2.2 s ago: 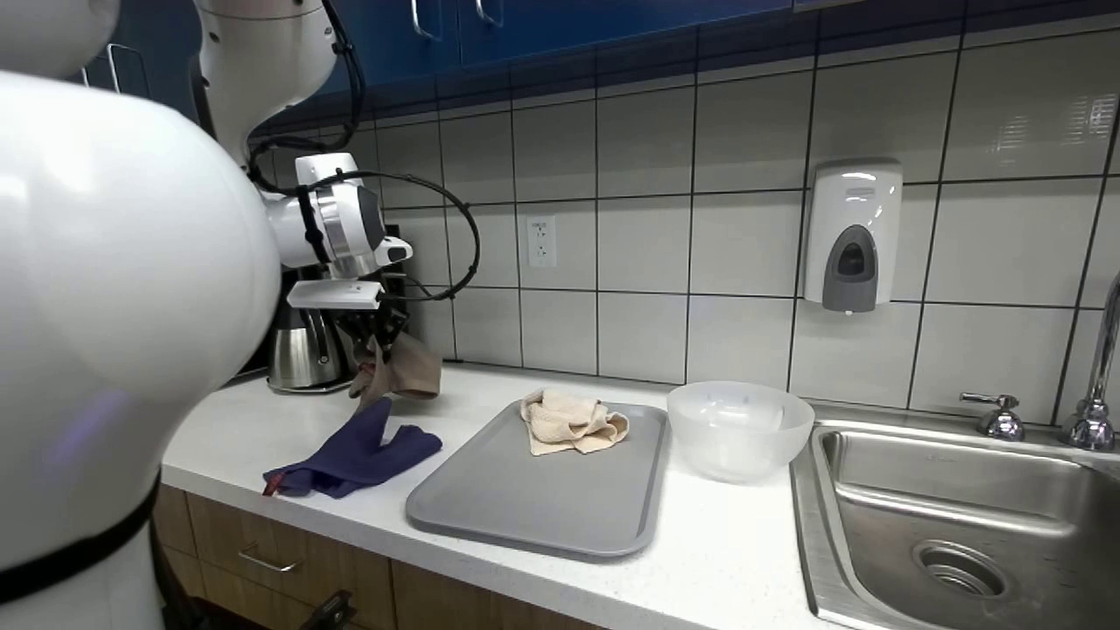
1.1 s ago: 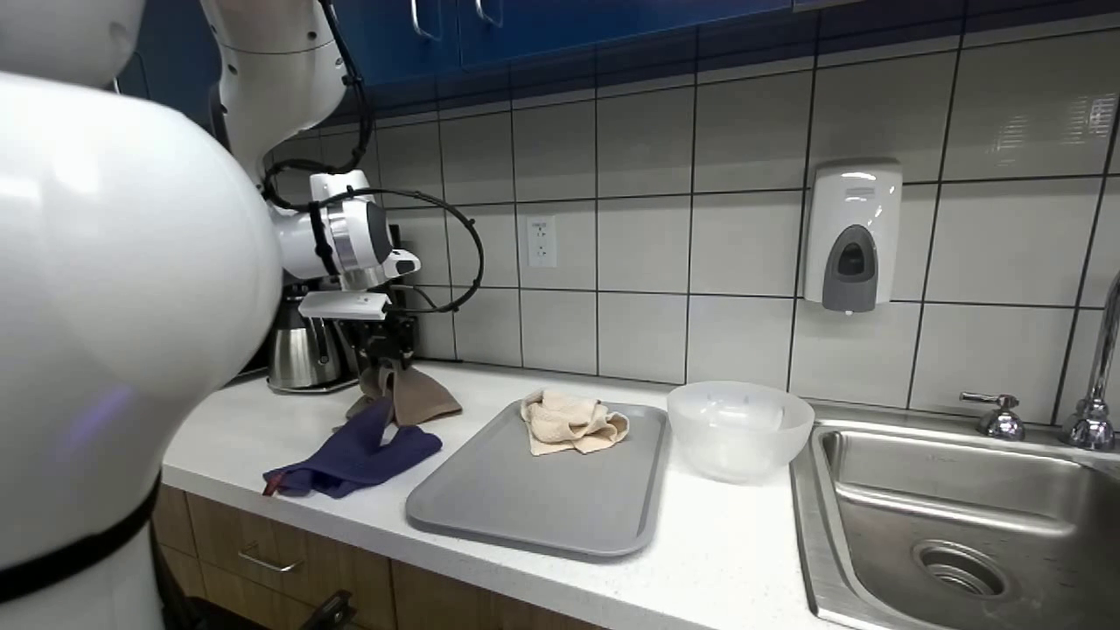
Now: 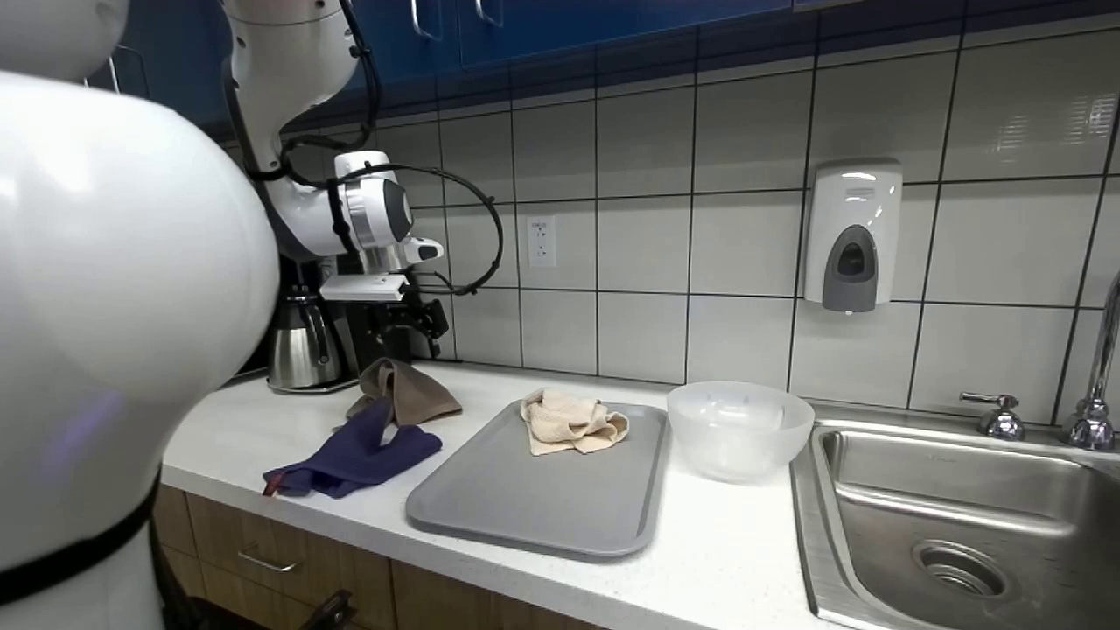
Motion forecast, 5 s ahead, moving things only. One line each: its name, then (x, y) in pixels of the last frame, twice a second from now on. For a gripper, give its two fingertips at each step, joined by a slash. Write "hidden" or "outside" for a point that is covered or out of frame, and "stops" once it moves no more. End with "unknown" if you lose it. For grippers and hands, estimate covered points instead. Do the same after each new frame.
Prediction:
gripper: (436, 354)/(393, 353) (441, 354)/(398, 354) (440, 356)/(398, 354) (440, 357)/(398, 355) (441, 360)/(399, 358) (455, 357)/(412, 355) (469, 356)/(425, 353) (487, 361)/(443, 357) (511, 368)/(467, 364) (534, 373)/(489, 370) (546, 383)/(501, 379)

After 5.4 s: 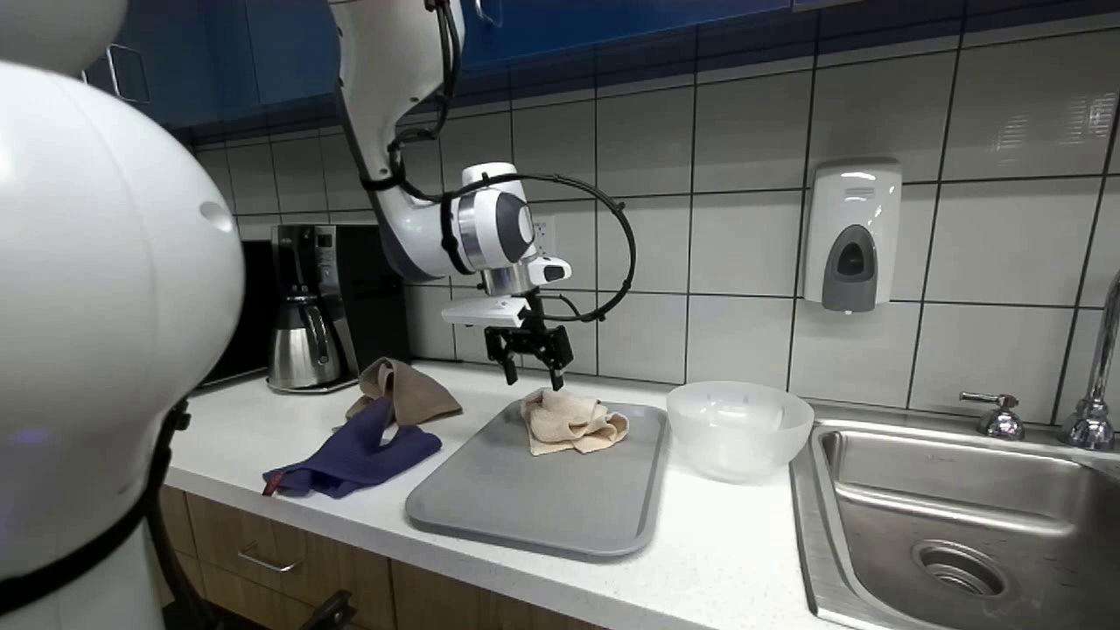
cream cloth: (572, 422) (572, 422) (572, 422) (572, 422) (572, 422) (572, 424) (573, 424) (574, 422) (574, 416) (573, 405) (572, 395)
gripper: (557, 387)/(513, 384) (572, 392)/(529, 388) (581, 396)/(539, 392) (583, 401)/(542, 397) (582, 405)/(542, 401) (578, 410)/(545, 406) (566, 412)/(557, 410) (563, 410)/(560, 409) (562, 395)/(559, 395) (563, 373)/(560, 372) (564, 361)/(561, 360)

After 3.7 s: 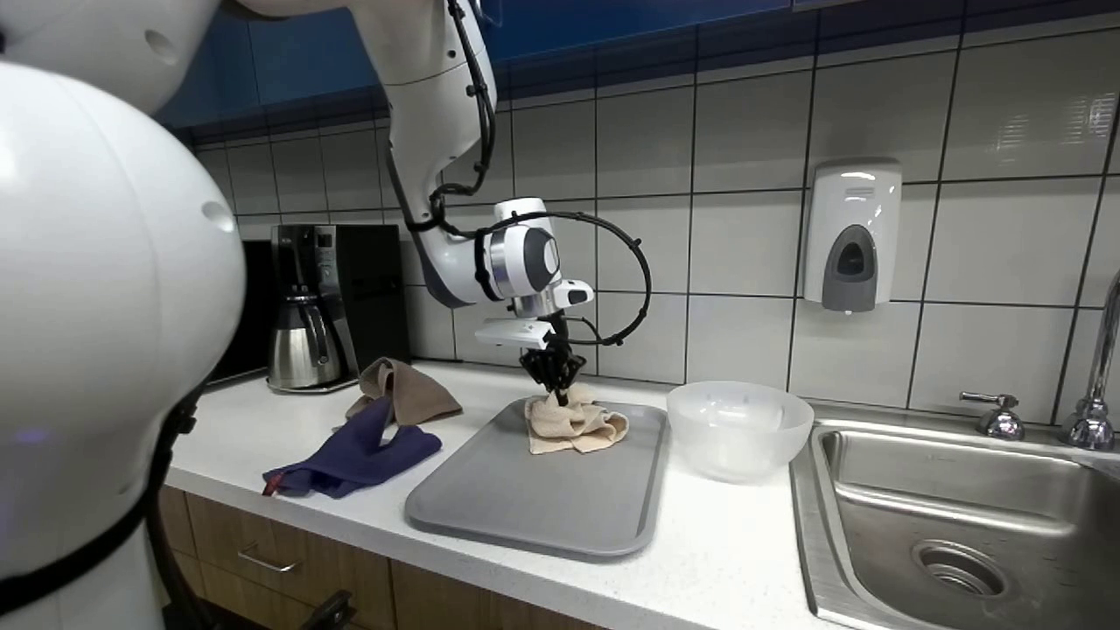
cream cloth: (574, 422) (573, 411) (573, 400) (572, 390) (573, 383) (574, 377) (572, 373) (572, 368) stops
gripper: (563, 405)/(559, 405) (562, 384)/(559, 384) (563, 366)/(560, 366) (565, 355)/(562, 355) (568, 347)/(566, 347) (570, 340)/(567, 340) (568, 336)/(565, 336) stops

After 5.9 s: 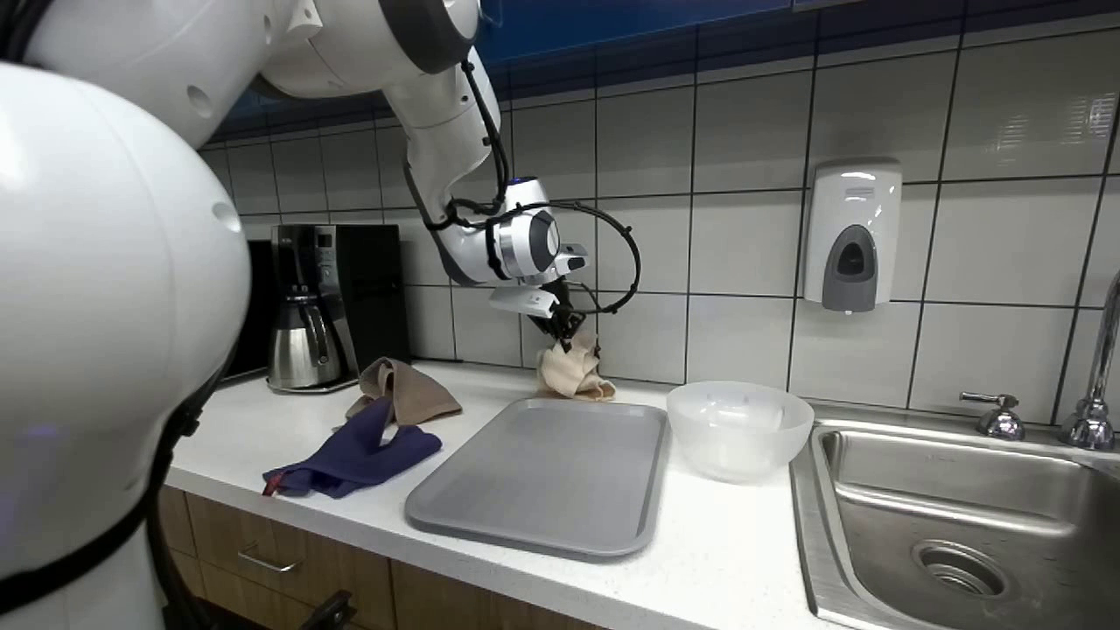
gripper: (567, 350)/(564, 349) (567, 357)/(564, 357) (573, 360)/(560, 357) (583, 357)/(550, 351) (581, 354)/(547, 347) (575, 352)/(540, 346) (563, 350)/(527, 344) (554, 353)/(518, 345) (548, 355)/(511, 347) (543, 358)/(505, 349) (535, 361)/(495, 351)

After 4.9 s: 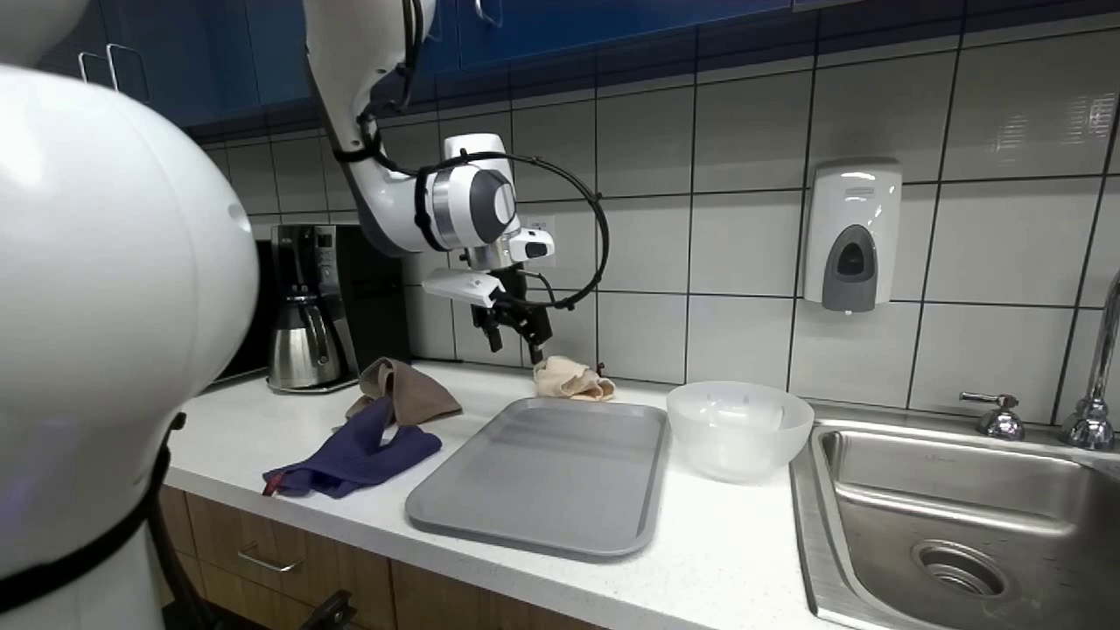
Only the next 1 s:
gripper: (537, 360)/(498, 351) (526, 358)/(485, 348) (509, 348)/(467, 337)

